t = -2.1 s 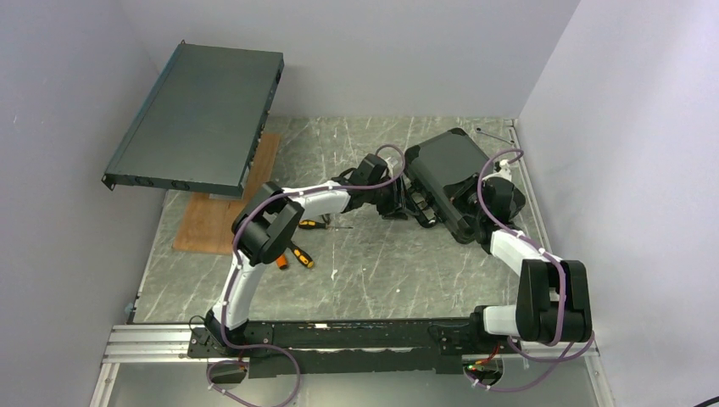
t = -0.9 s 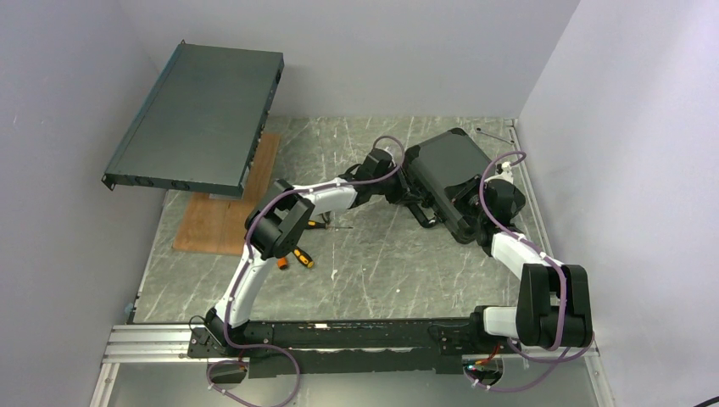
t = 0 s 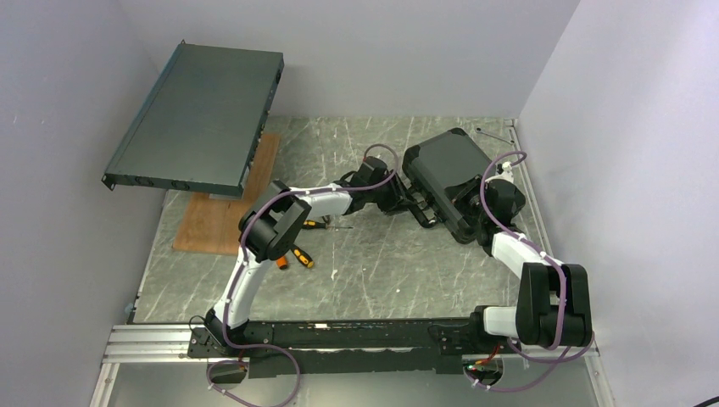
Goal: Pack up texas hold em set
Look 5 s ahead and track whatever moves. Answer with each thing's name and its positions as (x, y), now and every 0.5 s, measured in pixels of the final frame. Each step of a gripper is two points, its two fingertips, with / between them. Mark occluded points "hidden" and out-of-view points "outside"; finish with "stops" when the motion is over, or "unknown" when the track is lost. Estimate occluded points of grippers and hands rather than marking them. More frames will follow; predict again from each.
robot's left gripper: (406, 209)/(416, 203) (415, 204)/(421, 200) (411, 206)/(420, 200) (403, 212)/(415, 204) (414, 207)/(420, 203) (418, 208)/(423, 204) (429, 200)/(432, 197) (432, 199)/(436, 195) (423, 203)/(431, 196) (419, 205)/(421, 204) (421, 205)/(421, 205)

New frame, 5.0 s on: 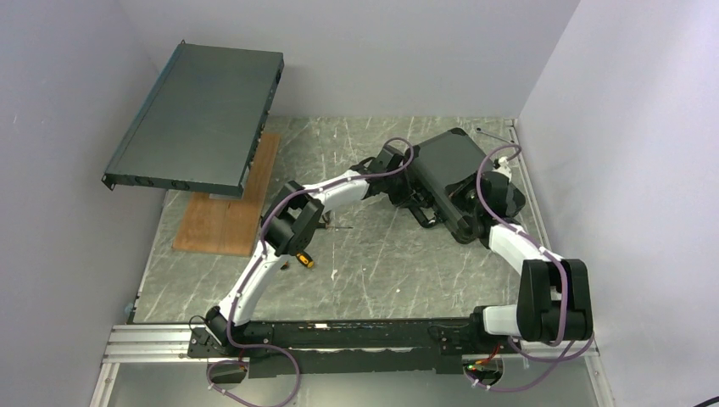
robot's left gripper: (421, 205)/(421, 205) (422, 206)/(422, 206) (425, 206)/(425, 206) (436, 203)/(436, 203) (426, 201)/(432, 197) (417, 206)/(419, 205) (412, 208)/(415, 206) (397, 205)/(401, 204) (377, 228)/(391, 229) (370, 231)/(385, 233) (369, 229)/(385, 232)
robot's right gripper: (448, 188)/(448, 188) (449, 188)/(449, 188) (451, 189)/(451, 189) (460, 188)/(461, 189) (443, 212)/(444, 212) (440, 215)/(440, 215) (440, 206)/(440, 206) (442, 210)/(442, 210) (437, 198)/(437, 198) stops

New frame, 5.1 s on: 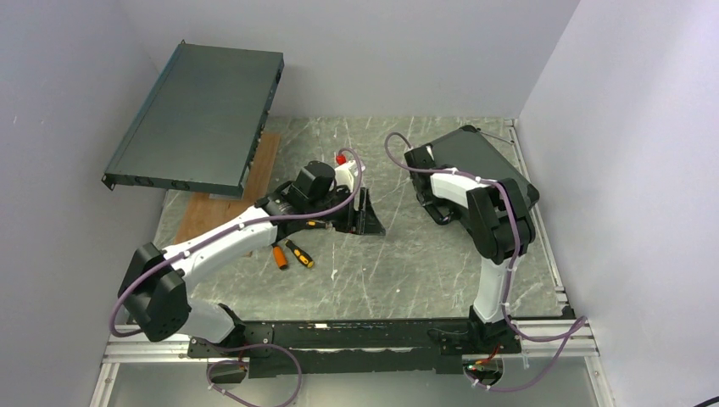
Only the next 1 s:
robot's left gripper: (369, 229)/(384, 232) (360, 229)/(379, 233) (282, 186)/(309, 202)
robot's right gripper: (436, 201)/(437, 201) (432, 198)/(433, 198) (443, 153)/(481, 152)

